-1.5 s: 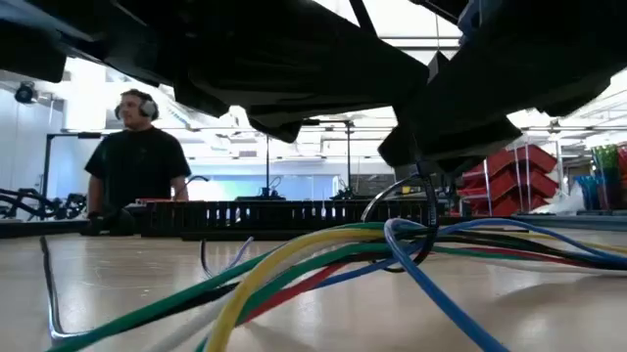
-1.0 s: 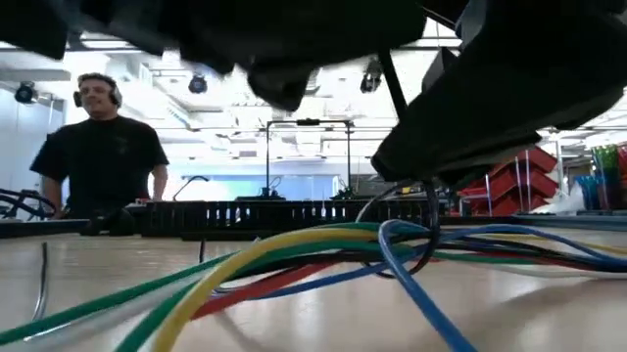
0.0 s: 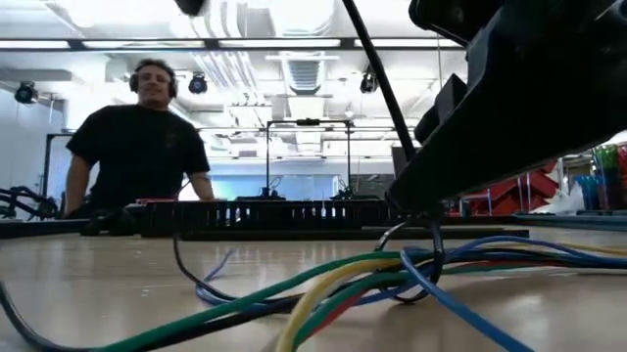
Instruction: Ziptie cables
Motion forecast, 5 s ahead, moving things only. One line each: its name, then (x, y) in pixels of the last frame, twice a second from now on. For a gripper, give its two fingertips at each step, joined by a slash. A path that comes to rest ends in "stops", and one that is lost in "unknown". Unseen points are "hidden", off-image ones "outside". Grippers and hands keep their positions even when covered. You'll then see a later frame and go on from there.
black zip tie: (406, 190) (386, 209) (366, 228) (355, 240) (355, 240) (355, 240) (354, 240) (349, 238) (344, 238) (332, 242) (324, 247)
left gripper: outside outside outside (259, 110)/(260, 103) (265, 195)/(297, 184) (279, 248)/(320, 234) (304, 271)/(330, 259) (318, 260)/(336, 251) (316, 248)/(337, 242) (317, 244)/(333, 238) (295, 232)/(319, 231)
right gripper: (391, 199)/(407, 211) (397, 184)/(411, 195) (404, 169)/(416, 180) (407, 163)/(418, 177) (408, 139)/(416, 170) (385, 124)/(397, 158) (359, 166)/(380, 190) (356, 205)/(380, 220) (355, 210)/(385, 223) (353, 178)/(385, 201) (353, 172)/(386, 196)

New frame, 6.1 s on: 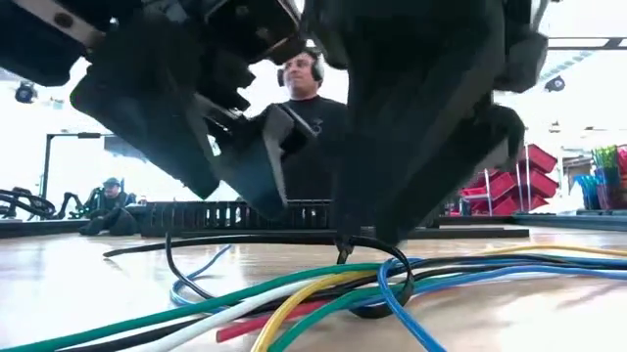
bundle of multicolored cables: (335, 292) (334, 292) (332, 288) (326, 277) (327, 277) (327, 277) (327, 277) (327, 277) (328, 279) (333, 273) (338, 260)
black zip tie: (319, 256) (319, 251) (324, 241) (335, 213) (343, 215) (344, 214) (347, 215) (351, 215) (353, 216) (356, 214) (362, 203)
left gripper: (209, 194)/(276, 214) (167, 186)/(234, 204) (203, 174)/(249, 189) (310, 185)/(327, 182) (339, 208)/(352, 200) (349, 228)/(361, 215) (357, 221)/(366, 207) (355, 216)/(364, 205) (350, 219)/(360, 207) (349, 220)/(359, 210) (362, 205)/(370, 197)
right gripper: (345, 235)/(388, 242) (329, 252)/(356, 252) (331, 253)/(348, 250) (348, 222)/(364, 224) (361, 224)/(374, 225) (363, 226)/(376, 226) (366, 226)/(379, 226) (368, 227)/(381, 227) (367, 218)/(381, 219) (363, 202)/(377, 204) (377, 195)/(391, 197)

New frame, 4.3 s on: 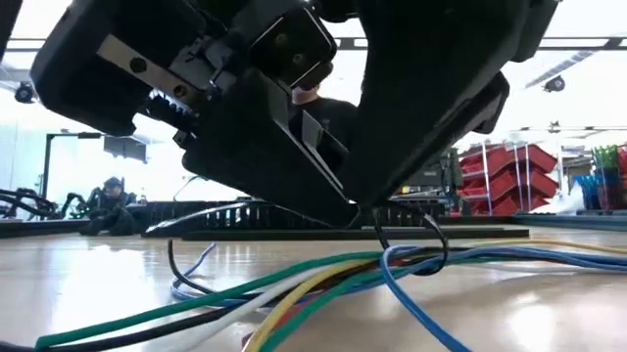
bundle of multicolored cables: (330, 279) (338, 264) (338, 255) (337, 248) (333, 252) (327, 268) (326, 273) (322, 276) stops
black zip tie: (354, 217) (361, 210) (363, 191) (364, 180) (361, 184) (363, 189) (370, 189) (369, 180) (371, 174) (378, 174) (384, 174)
left gripper: (347, 224)/(357, 212) (353, 215)/(362, 206) (376, 191)/(381, 184) (387, 178)/(389, 172) (381, 180)/(384, 173) (378, 176)/(381, 168) (375, 173)/(379, 164) (360, 154)/(364, 145) (347, 150)/(357, 134) (337, 169)/(363, 136) (327, 189)/(370, 139)
right gripper: (359, 201)/(373, 203) (369, 203)/(383, 205) (390, 181)/(403, 185) (389, 174)/(404, 179) (375, 185)/(391, 189) (410, 210)/(425, 212) (428, 230)/(444, 234) (389, 204)/(409, 206) (368, 190)/(389, 191) (376, 193)/(395, 194) (383, 195)/(401, 196)

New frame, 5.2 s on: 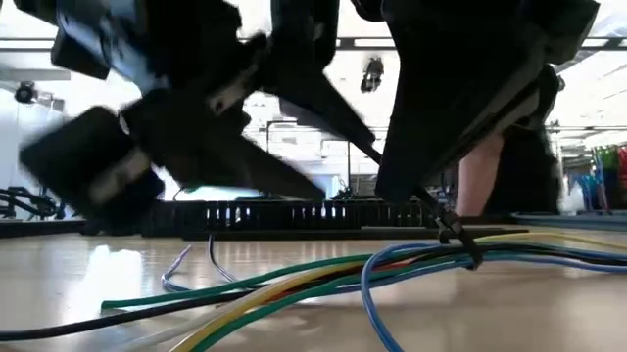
bundle of multicolored cables: (322, 278) (322, 278) (322, 279) (323, 276) (324, 270) (324, 268) (324, 268) (325, 266) (330, 263) (335, 256) (334, 240)
black zip tie: (387, 174) (390, 174) (391, 175) (394, 175) (400, 174) (401, 172) (401, 170) (402, 171) (404, 168) (409, 155) (413, 137)
left gripper: (323, 197)/(372, 140) (364, 173)/(393, 135) (370, 168)/(391, 140) (374, 166)/(386, 149) (367, 176)/(385, 152) (372, 173)/(384, 154) (374, 170)/(385, 154) (378, 168)/(384, 157) (382, 162)/(387, 153) (385, 145)/(389, 136) (375, 122)/(378, 113)
right gripper: (386, 197)/(404, 198) (386, 200)/(404, 200) (386, 201)/(403, 200) (383, 197)/(400, 198) (380, 189)/(397, 191) (379, 185)/(395, 187) (378, 184)/(395, 187) (377, 183)/(394, 187) (404, 167)/(420, 178) (449, 134)/(463, 158) (453, 110)/(461, 140)

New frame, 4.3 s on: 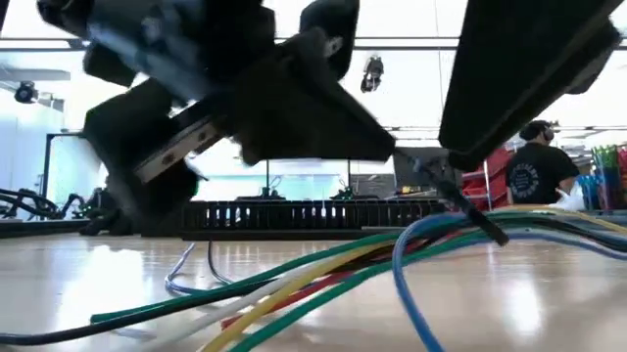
bundle of multicolored cables: (335, 262) (334, 247) (333, 231) (332, 224) (329, 239) (330, 273) (331, 289) (333, 291) (337, 267) (326, 243) (299, 217)
black zip tie: (408, 162) (411, 144) (415, 126) (414, 117) (404, 115) (409, 129) (420, 135) (417, 145) (395, 117) (366, 94) (333, 85)
left gripper: (389, 154)/(393, 145) (379, 131)/(382, 122) (369, 109)/(372, 99) (370, 91)/(373, 82) (391, 73)/(394, 63) (411, 65)/(414, 53) (408, 51)/(412, 38) (375, 72)/(379, 61) (333, 54)/(336, 45) (311, 31)/(314, 22) (304, 15)/(308, 9)
right gripper: (448, 144)/(463, 165) (452, 120)/(461, 147) (456, 96)/(459, 129) (440, 102)/(446, 128) (428, 136)/(440, 151) (449, 214)/(467, 230) (473, 257)/(492, 277) (472, 219)/(488, 233) (468, 160)/(497, 159) (450, 174)/(475, 178) (388, 185)/(402, 194)

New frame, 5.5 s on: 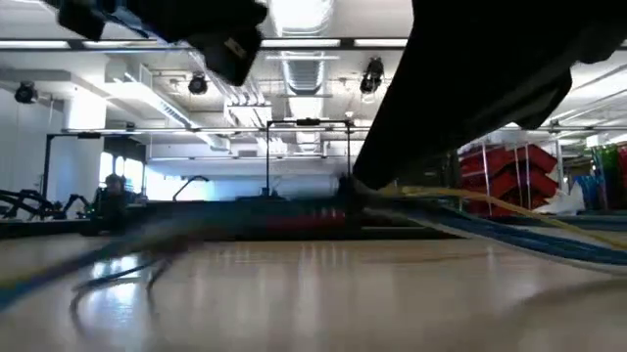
bundle of multicolored cables: (288, 227) (279, 283) (279, 283) (281, 282) (283, 281) (287, 282) (294, 284) (292, 283) (290, 282) (285, 278) (284, 276)
black zip tie: (318, 176) (315, 245) (315, 245) (311, 250) (306, 254) (300, 256) (292, 253) (296, 251) (302, 247) (308, 258) (311, 262)
left gripper: (262, 19)/(265, 9) (199, 66)/(167, 37) (274, 198)/(308, 188) (289, 224)/(314, 213) (303, 249)/(320, 239) (305, 265)/(316, 255) (292, 266)/(299, 256) (272, 242)/(288, 239) (264, 193)/(288, 196) (319, 250)/(334, 240) (323, 268)/(335, 257)
right gripper: (357, 176)/(372, 186) (346, 171)/(362, 183) (332, 198)/(351, 207) (326, 223)/(345, 228) (319, 249)/(339, 249) (324, 262)/(344, 262) (342, 260)/(361, 263) (342, 230)/(358, 234) (337, 187)/(348, 193) (334, 239)/(349, 243) (328, 258)/(346, 259)

